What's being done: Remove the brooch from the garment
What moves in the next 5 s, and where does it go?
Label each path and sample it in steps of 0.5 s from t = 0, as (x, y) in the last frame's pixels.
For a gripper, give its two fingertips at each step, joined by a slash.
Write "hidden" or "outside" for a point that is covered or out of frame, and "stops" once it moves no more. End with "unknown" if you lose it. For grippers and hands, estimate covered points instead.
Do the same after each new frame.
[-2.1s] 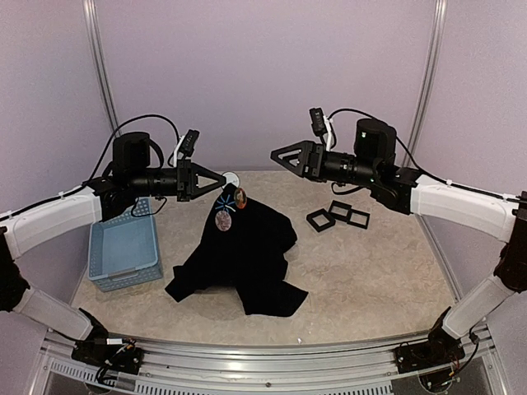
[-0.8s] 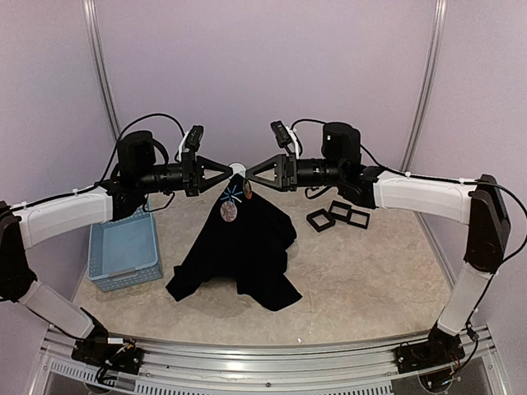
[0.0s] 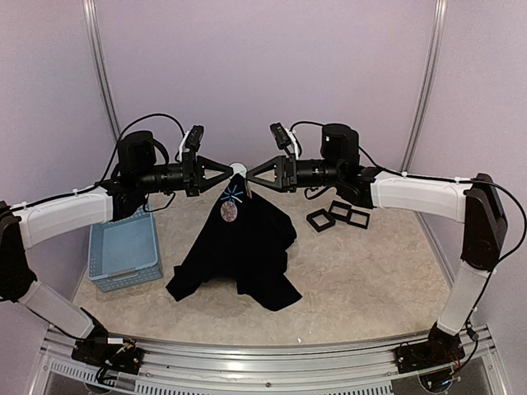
white round brooch: (238, 171) (241, 173) (243, 174) (243, 173) (243, 172) (243, 171) (256, 173) (267, 199) (266, 214) (261, 216) (259, 217)
black garment: (240, 248) (240, 249) (241, 249) (241, 249) (241, 249) (241, 249) (244, 250) (247, 256) (247, 260) stops
robot's left gripper: (232, 172)/(232, 172) (236, 173)/(236, 173) (238, 175)/(238, 174) (238, 173)/(238, 173) (236, 173)/(236, 172) (236, 171)/(236, 171) (224, 183)/(231, 166) (237, 189)/(246, 183) (252, 206)/(256, 202) (256, 215)/(257, 212) (257, 219)/(258, 218)
robot's right gripper: (247, 177)/(247, 178) (247, 178)/(247, 179) (245, 178)/(246, 179) (247, 176)/(247, 178) (248, 175)/(248, 176) (248, 174)/(249, 175) (260, 178)/(261, 178) (283, 201)/(284, 201) (270, 216)/(270, 215) (265, 217)/(265, 217) (264, 219)/(264, 219)

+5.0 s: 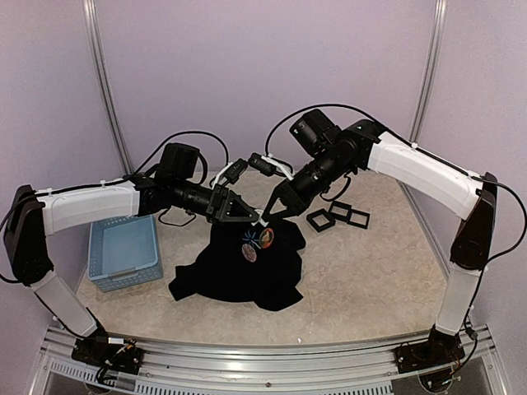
white round brooch: (259, 217) (257, 220) (243, 194) (239, 179) (241, 178) (242, 179) (241, 178) (240, 181) (240, 185) (242, 186) (245, 186)
robot's left gripper: (257, 219)/(258, 218) (256, 223)/(256, 223) (237, 197)/(237, 197) (235, 178)/(235, 178) (239, 184)/(239, 184) (239, 183)/(239, 183) (239, 183)/(239, 183) (238, 186)/(238, 186) (238, 191)/(238, 191) (241, 196)/(241, 196) (245, 192)/(245, 192)
robot's right gripper: (264, 219)/(264, 219) (260, 219)/(264, 216) (274, 172)/(284, 173) (254, 173)/(260, 177) (245, 181)/(246, 184) (243, 184)/(244, 185) (242, 184)/(243, 184) (242, 187)/(242, 187) (244, 191)/(244, 191) (246, 196)/(247, 197) (249, 192)/(250, 193)

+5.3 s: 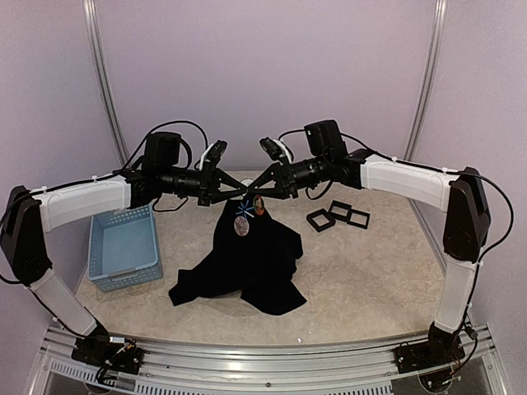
white round brooch: (247, 186) (249, 184) (249, 181) (249, 181) (249, 181) (249, 181) (248, 180) (249, 183) (253, 188) (256, 194) (266, 193)
robot's left gripper: (246, 190)/(246, 190) (246, 187)/(246, 187) (245, 183)/(245, 183) (245, 184)/(245, 183) (246, 184)/(246, 184) (246, 189)/(249, 177) (248, 205)/(253, 197) (249, 206)/(250, 204) stops
robot's right gripper: (250, 190)/(251, 192) (256, 189)/(261, 195) (267, 174)/(270, 179) (259, 184)/(261, 187) (256, 181)/(256, 183) (255, 181)/(255, 181) (256, 180)/(256, 180) (256, 180)/(256, 180) (261, 187)/(261, 187) (263, 195)/(264, 195) (272, 190)/(273, 190)

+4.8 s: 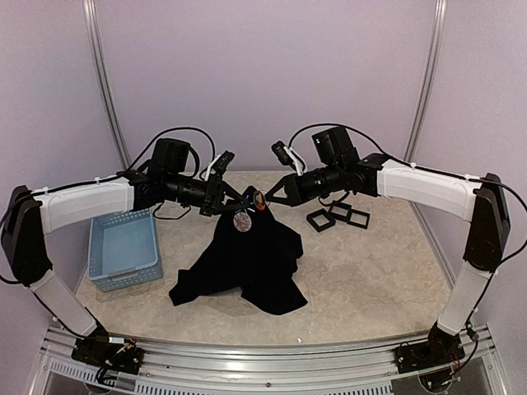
white round brooch: (260, 197) (279, 183) (310, 163) (303, 157) (297, 165) (291, 174) (291, 174) (289, 171) (282, 158) stops
robot's left gripper: (249, 205)/(249, 205) (238, 212)/(239, 211) (206, 205)/(228, 199) (237, 160)/(256, 152) (272, 175)/(281, 167) (285, 181)/(289, 177) (284, 179)/(286, 176) (285, 174)/(285, 174) (278, 162)/(278, 161) stops
robot's right gripper: (267, 198)/(267, 198) (285, 183)/(286, 183) (316, 163)/(316, 163) (308, 157)/(308, 158) (303, 163)/(303, 163) (298, 174)/(298, 174) (297, 173)/(297, 173) (298, 170)/(297, 172) (302, 154)/(304, 156) (293, 159)/(296, 160) (289, 164)/(291, 164)

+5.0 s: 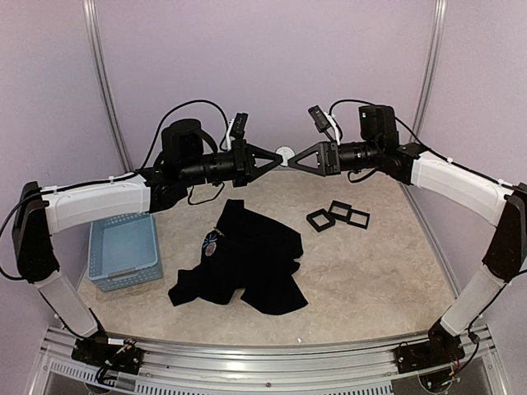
white round brooch: (285, 156) (285, 155) (286, 154) (286, 153) (285, 153) (285, 156) (286, 159) (285, 164) (285, 168) (286, 170) (277, 161)
robot's left gripper: (281, 160)/(281, 160) (283, 157)/(283, 157) (283, 158)/(283, 157) (283, 158)/(283, 158) (282, 158)/(282, 157) (282, 160)/(282, 160) (282, 164)/(282, 163) (280, 168)/(280, 168) (280, 171)/(280, 171) (281, 173)/(282, 173) (274, 167)/(274, 166)
robot's right gripper: (289, 164)/(291, 164) (288, 161)/(290, 161) (288, 157)/(289, 157) (286, 157)/(287, 157) (285, 157)/(286, 158) (287, 159)/(287, 159) (289, 162)/(289, 163) (288, 167)/(289, 167) (289, 170)/(290, 171) (292, 172)/(293, 172) (311, 157)/(315, 160)

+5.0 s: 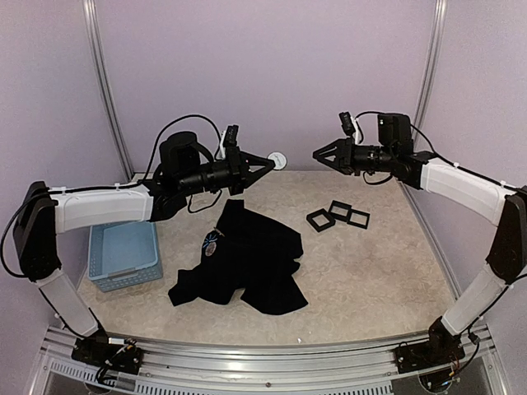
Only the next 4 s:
white round brooch: (277, 160) (280, 154) (288, 153) (291, 155) (296, 154) (317, 154) hidden hidden hidden
robot's left gripper: (274, 165)/(274, 165) (276, 159)/(276, 158) (284, 156)/(284, 156) (287, 159)/(287, 159) (287, 160)/(288, 156) (246, 177)/(267, 160) (227, 204)/(252, 187) (218, 209)/(243, 191) (215, 207)/(240, 190)
robot's right gripper: (313, 155)/(317, 159) (307, 149)/(309, 154) (302, 152)/(302, 155) (298, 153)/(298, 156) (297, 154)/(297, 154) (330, 158)/(331, 158) (366, 191)/(367, 191) (363, 201)/(364, 201) (362, 207)/(362, 207)

